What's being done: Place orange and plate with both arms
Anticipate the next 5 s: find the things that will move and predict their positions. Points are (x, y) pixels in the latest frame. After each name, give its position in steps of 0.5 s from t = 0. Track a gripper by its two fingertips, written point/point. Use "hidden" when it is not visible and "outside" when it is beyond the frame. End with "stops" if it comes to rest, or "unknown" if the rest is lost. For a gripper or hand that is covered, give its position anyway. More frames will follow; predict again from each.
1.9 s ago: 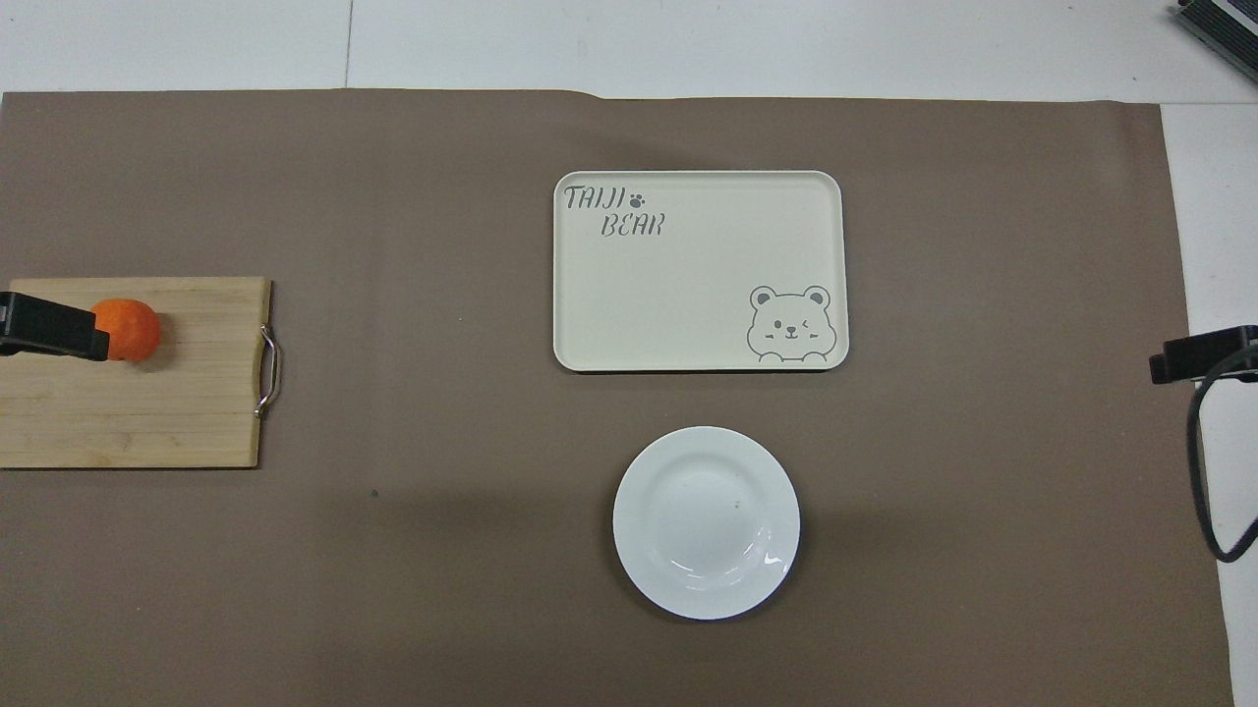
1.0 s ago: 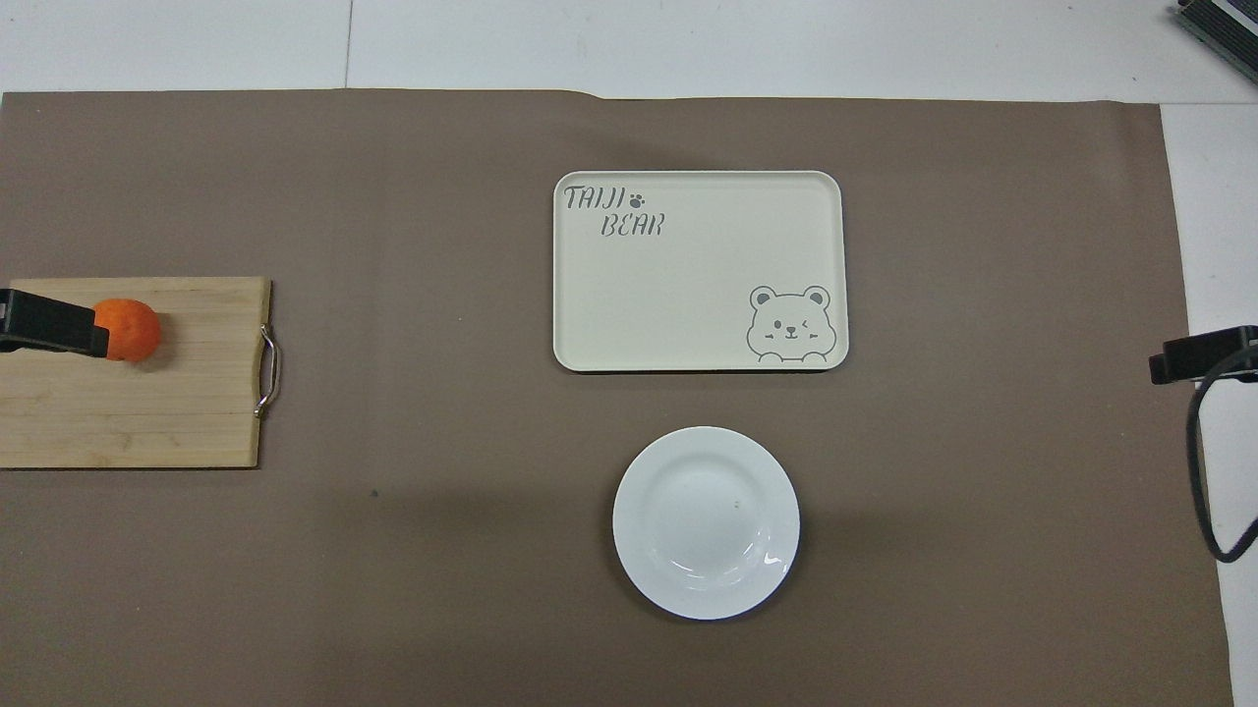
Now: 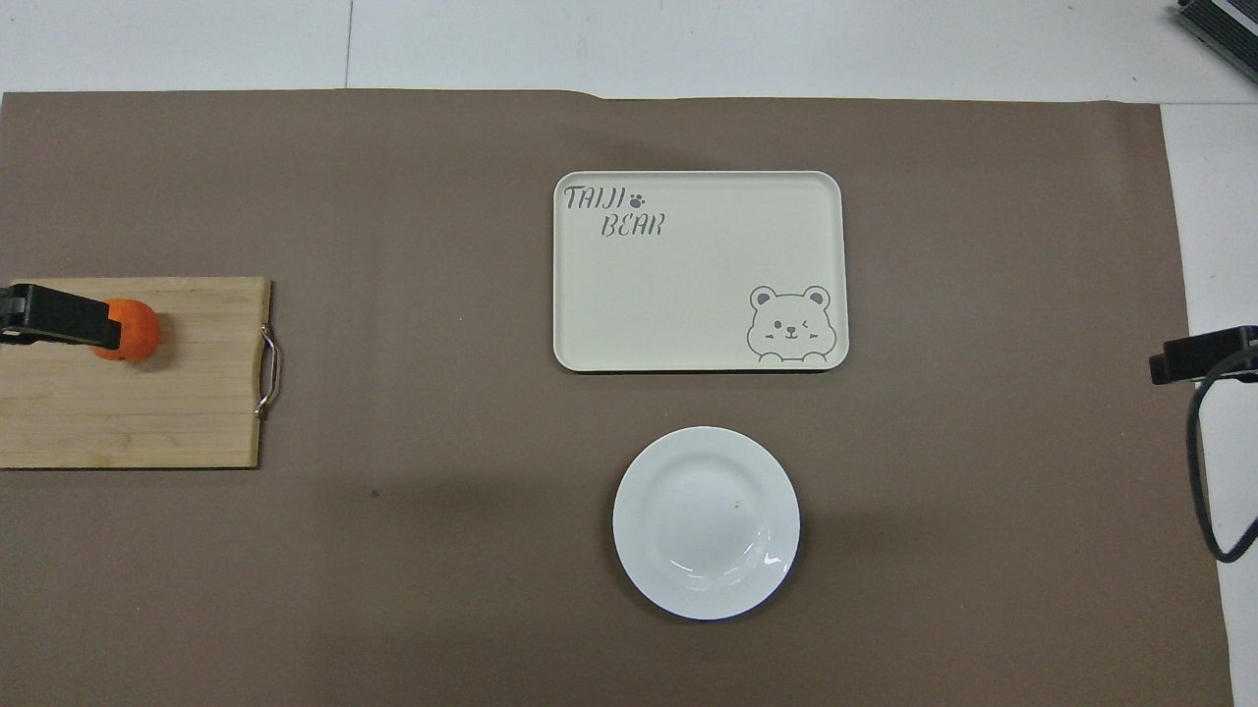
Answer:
orange: (124, 330) (124, 330) (124, 330) (124, 330) (124, 330) (124, 330) (124, 330) (124, 330) (120, 330) (115, 330) (180, 322)
robot's left gripper: (106, 333)/outside (82, 331)/outside (50, 309)/outside (63, 292)/outside (113, 297)/(30, 299) (146, 292)/(70, 294) (150, 311)/(75, 311) (148, 318)/(73, 317) (145, 327)/(71, 326) (141, 327)/(81, 325) (192, 322)/(132, 314)

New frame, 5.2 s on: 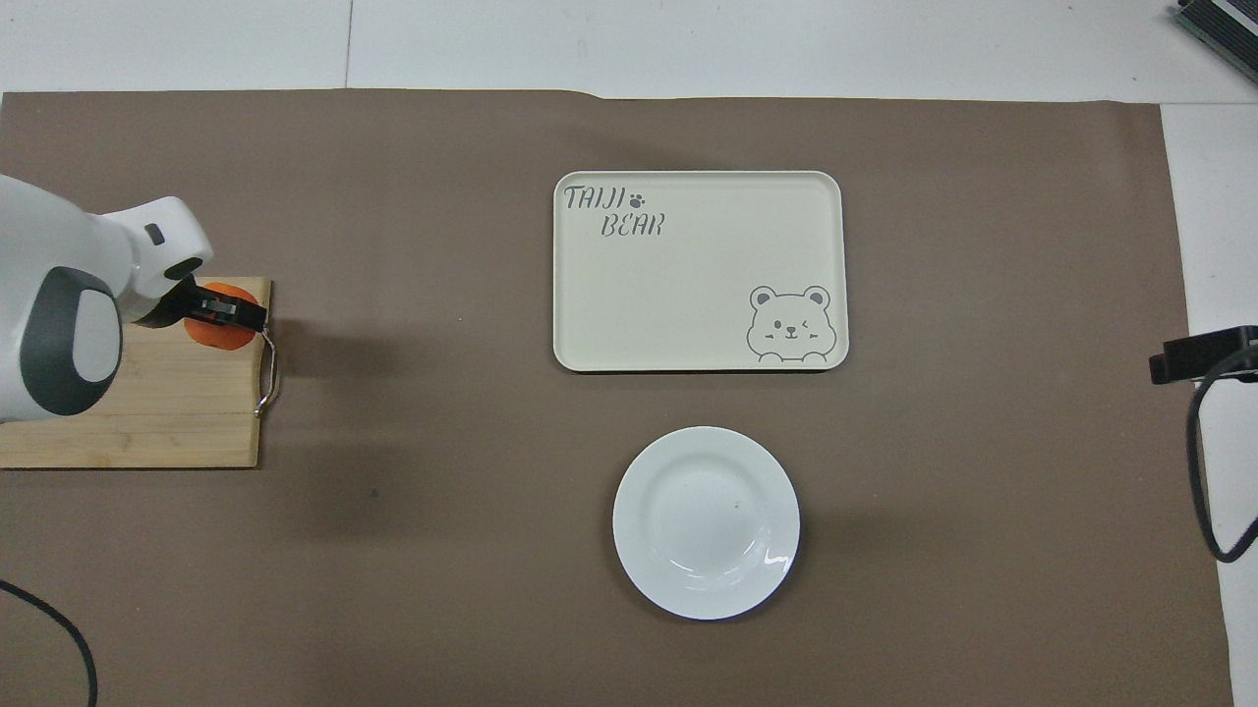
orange: (222, 316) (451, 350) (621, 430) (692, 473) hidden hidden hidden (689, 560) stops
robot's left gripper: (257, 319)/(198, 307) (473, 350)/(415, 330) (650, 426)/(588, 411) (719, 467)/(655, 456) (732, 482)/(670, 476) (733, 499)/(673, 493) (732, 502)/(660, 496) (698, 451)/(619, 452) (524, 341)/(440, 337) (296, 320)/(195, 305) (242, 345)/(129, 329)

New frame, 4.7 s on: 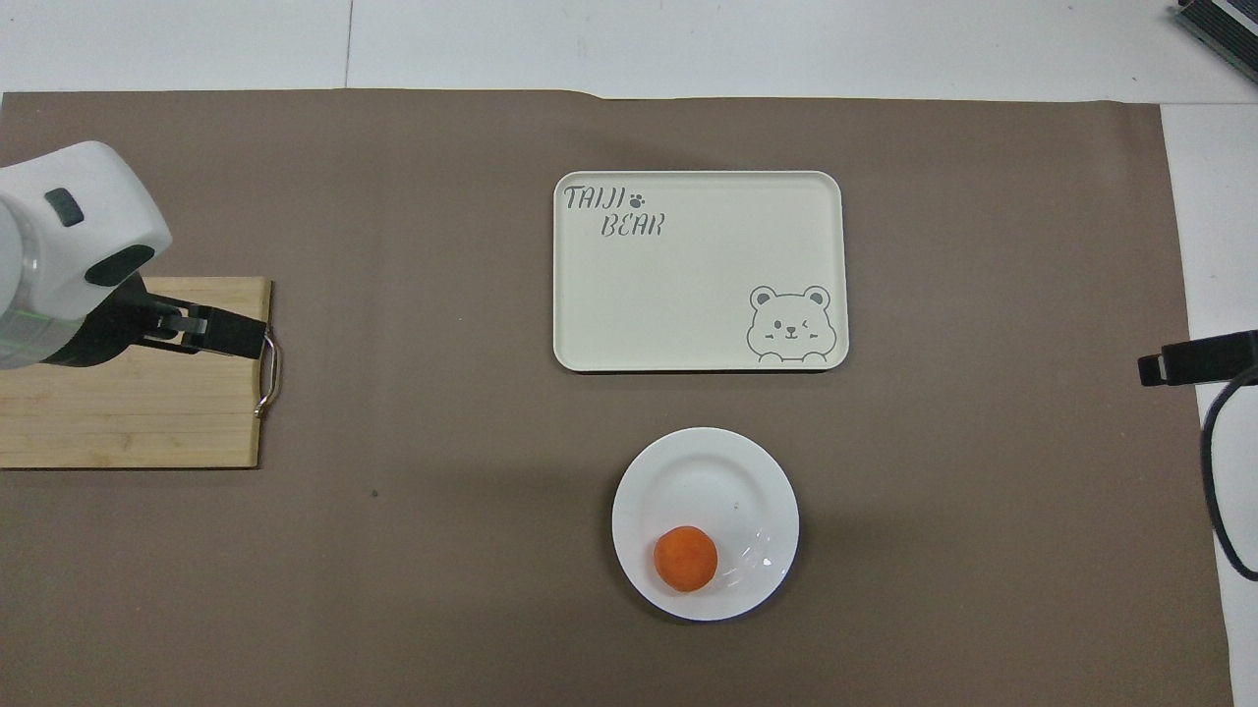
robot's left gripper: (252, 338)/(142, 322) (243, 349)/(131, 332) (228, 346)/(116, 333) (171, 338)/(58, 325) (164, 311)/(53, 293) (156, 307)/(44, 289) (142, 326)/(29, 314) (136, 332)/(22, 325) stops
robot's right gripper: (1254, 364)/(1150, 371) (1254, 365)/(1150, 371) (1230, 361)/(1130, 368) (990, 311)/(919, 308) (861, 363)/(801, 355) (838, 460)/(784, 460) (827, 501)/(777, 506) (811, 524)/(764, 528) (801, 543)/(754, 547) (788, 555)/(757, 557) (771, 554)/(766, 554)

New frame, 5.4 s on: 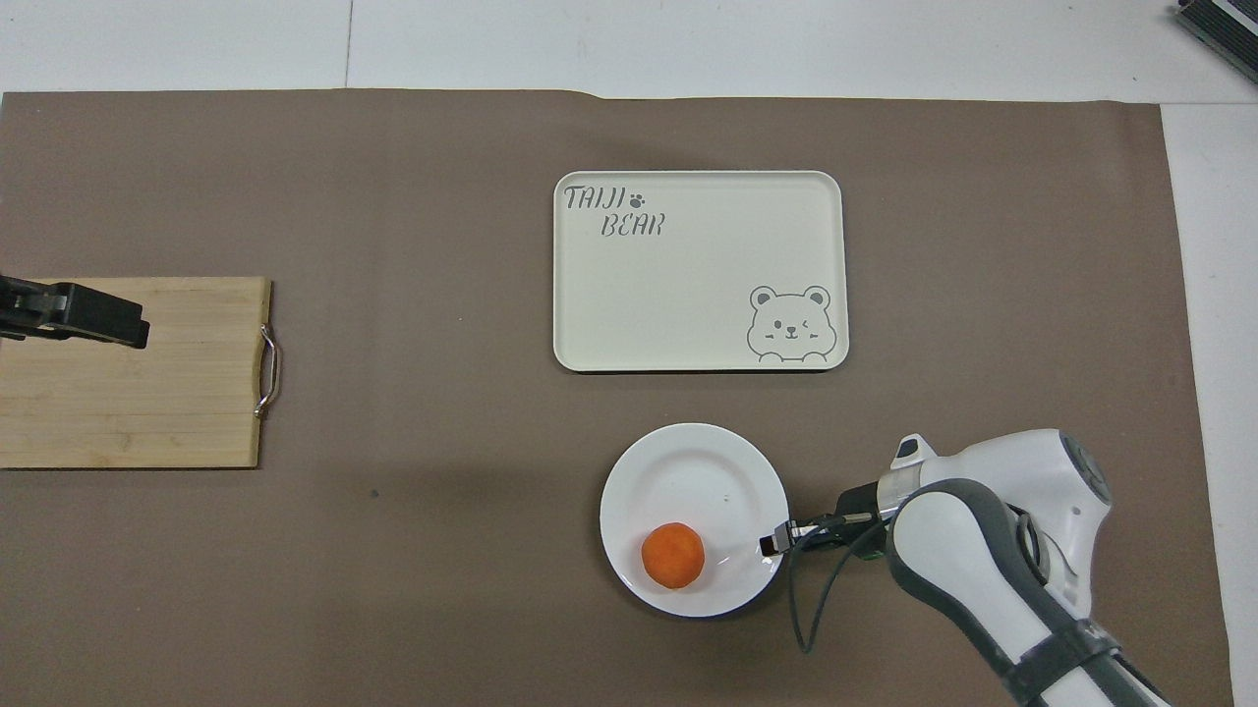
orange: (672, 554) (661, 533) (650, 432) (665, 305) (669, 193) (659, 208) (639, 275) (660, 302) (674, 312) stops
white round plate: (694, 518) (689, 505) (695, 452) (700, 339) (700, 230) (674, 232) (676, 260) (685, 276) stops
robot's right gripper: (769, 546)/(765, 546) (767, 533)/(762, 533) (770, 487)/(766, 486) (788, 382)/(785, 380) (769, 269)/(766, 266) (726, 278)/(723, 275) (738, 305)/(736, 303) (755, 321)/(752, 318) (778, 323)/(759, 307) (862, 287)/(814, 274) (957, 260)/(886, 257)

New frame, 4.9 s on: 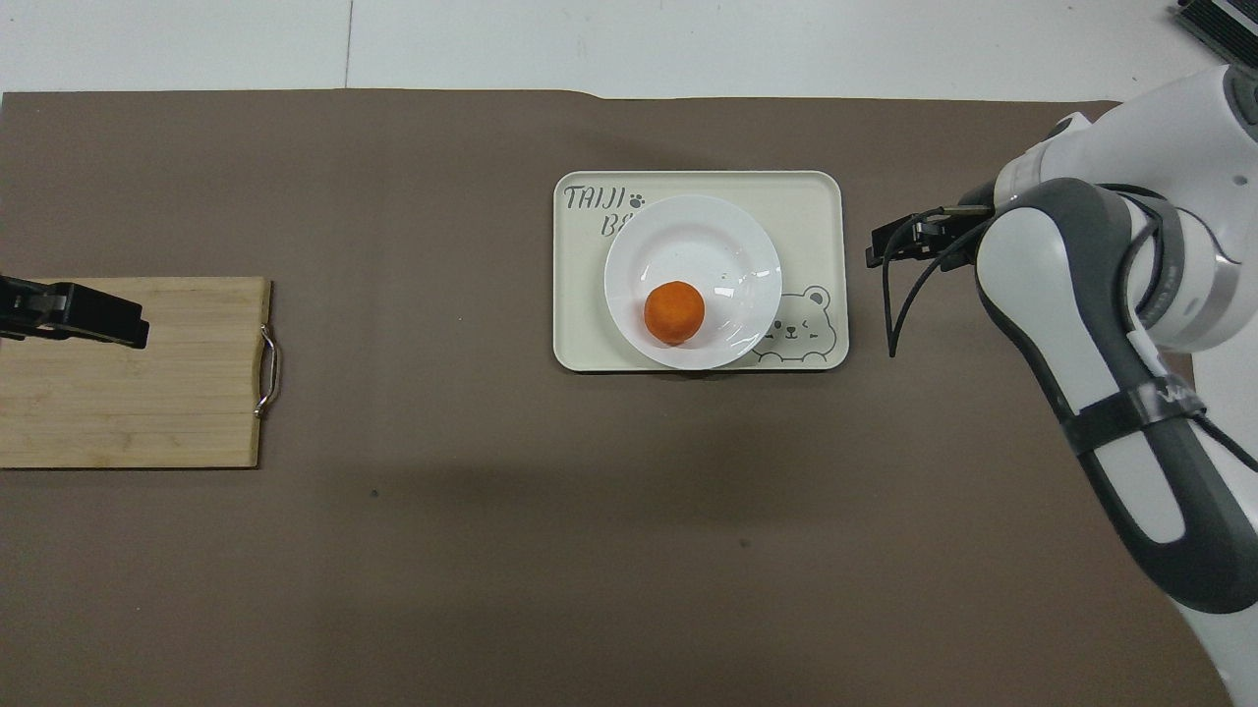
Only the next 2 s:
robot's right gripper: (942, 261)/(874, 258) (1030, 282)/(947, 270) (1117, 333)/(1031, 314) (1219, 343)/(1120, 331) outside/(1174, 336)

